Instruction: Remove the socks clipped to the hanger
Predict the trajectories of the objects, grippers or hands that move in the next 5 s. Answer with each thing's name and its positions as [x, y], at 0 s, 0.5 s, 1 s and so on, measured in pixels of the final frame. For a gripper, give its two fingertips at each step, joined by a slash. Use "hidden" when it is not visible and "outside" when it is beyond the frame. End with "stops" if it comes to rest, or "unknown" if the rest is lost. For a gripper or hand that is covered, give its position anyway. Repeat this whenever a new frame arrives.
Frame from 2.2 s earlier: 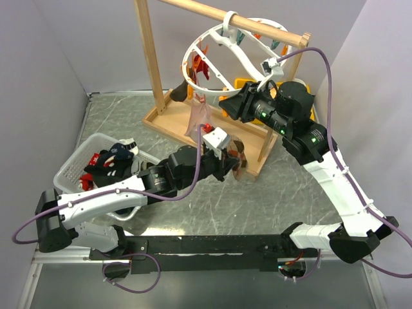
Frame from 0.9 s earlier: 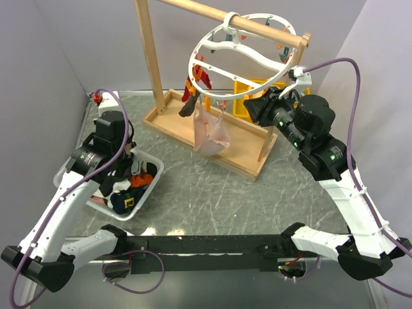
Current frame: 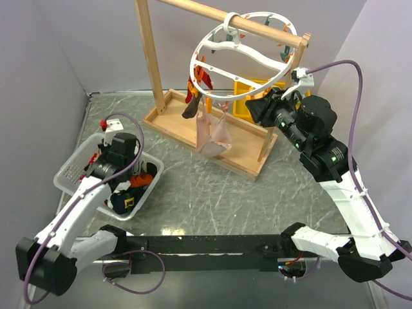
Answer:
dark brown sock: [192, 106] [192, 109] [191, 109] [191, 108] [191, 107] [188, 108] [182, 107] [175, 106] [191, 116] [211, 125] [222, 129]
red sock: [198, 82] [195, 87] [195, 85] [195, 84] [196, 84] [195, 80] [193, 77] [178, 77] [180, 85] [189, 91] [191, 102]
white round clip hanger: [243, 56] [242, 58] [242, 58] [241, 58] [241, 58] [241, 58] [238, 57] [228, 57] stops
pink underwear: [212, 135] [215, 138] [214, 137] [213, 135] [212, 135] [212, 134] [211, 133] [207, 129] [219, 133] [228, 137] [234, 138]
robot's left gripper: [108, 156]/[108, 156] [87, 162]/[102, 151] [92, 132]/[114, 120] [145, 126]/[160, 126] [177, 113]/[192, 116] [191, 109]/[191, 109] [178, 101]/[178, 101] [173, 100]/[173, 100] [190, 110]/[190, 110] [213, 122]/[213, 122] [224, 127]/[224, 127]
robot's right gripper: [249, 102]/[255, 102] [251, 103]/[257, 103] [249, 104]/[256, 104] [248, 104]/[255, 104] [248, 105]/[255, 105] [248, 105]/[255, 105] [248, 104]/[255, 104] [251, 100]/[263, 101] [252, 106]/[270, 107] [232, 111]/[248, 111] [214, 107]/[232, 106]

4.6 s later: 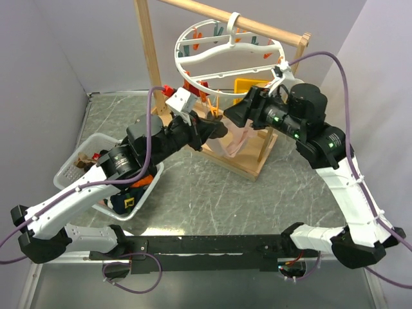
dark brown sock: [216, 127] [223, 130] [219, 141] [210, 165] [190, 171] hidden hidden hidden [153, 163] stops
red sock: [192, 92] [191, 105] [191, 107] [193, 111] [194, 116] [203, 117] [215, 125] [210, 123] [203, 122] [205, 121] [207, 123]
white round clip hanger: [230, 58] [230, 58] [230, 58] [230, 58] [231, 58] [227, 53] stops
pink underwear: [230, 138] [236, 138] [234, 138] [232, 137] [231, 137] [235, 129] [239, 125] [239, 128] stops
robot's left gripper: [217, 123]/[217, 123] [226, 129]/[226, 129] [226, 129]/[226, 129] [216, 160]/[216, 160] [187, 165]/[187, 165] [125, 141]/[125, 141] [121, 154]/[124, 153] [116, 151]/[141, 147] [140, 127]/[161, 131] [179, 119]/[197, 126] [194, 113]/[211, 120]
robot's right gripper: [225, 112]/[241, 111] [213, 107]/[232, 105] [219, 109]/[226, 108] [223, 110]/[230, 109] [227, 110]/[234, 109] [234, 114]/[257, 111] [239, 116]/[262, 113] [239, 118]/[261, 115] [239, 121]/[260, 118] [241, 123]/[261, 119] [243, 123]/[263, 120]

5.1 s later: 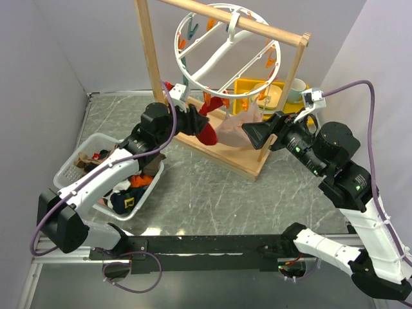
red sock: [207, 124] [201, 121] [210, 131] [218, 137] [220, 140] [217, 147] [188, 166] [141, 167] [115, 167] [104, 167] [107, 166]
robot's left gripper: [199, 115]/[208, 119] [202, 117]/[202, 117] [214, 129]/[214, 129] [220, 133]/[220, 133] [223, 136]/[223, 136] [221, 143]/[221, 143] [188, 159]/[188, 159] [127, 146]/[127, 146] [102, 143]/[102, 143] [105, 163]/[107, 162] [88, 146]/[107, 136]
robot's right gripper: [244, 123]/[264, 120] [239, 125]/[259, 123] [224, 114]/[245, 115] [209, 106]/[230, 106] [209, 106]/[223, 105] [215, 104]/[221, 103] [218, 107]/[232, 107] [231, 119]/[254, 117] [237, 127]/[258, 124] [245, 139]/[265, 135] [250, 149]/[272, 145]

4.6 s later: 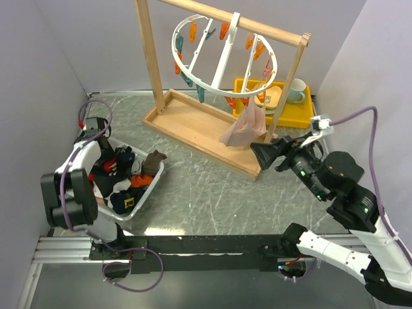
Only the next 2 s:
red sock: [105, 167] [108, 165] [105, 158] [99, 151] [99, 152]
robot's left gripper: [103, 162]/[109, 159] [91, 146]/[113, 134] [127, 147]/[147, 141] [143, 164]/[160, 161] [143, 162]/[160, 160]
robot's right gripper: [250, 142]/[270, 138] [244, 158]/[265, 153] [238, 177]/[256, 171] [242, 184]/[261, 180] [244, 182]/[263, 179]

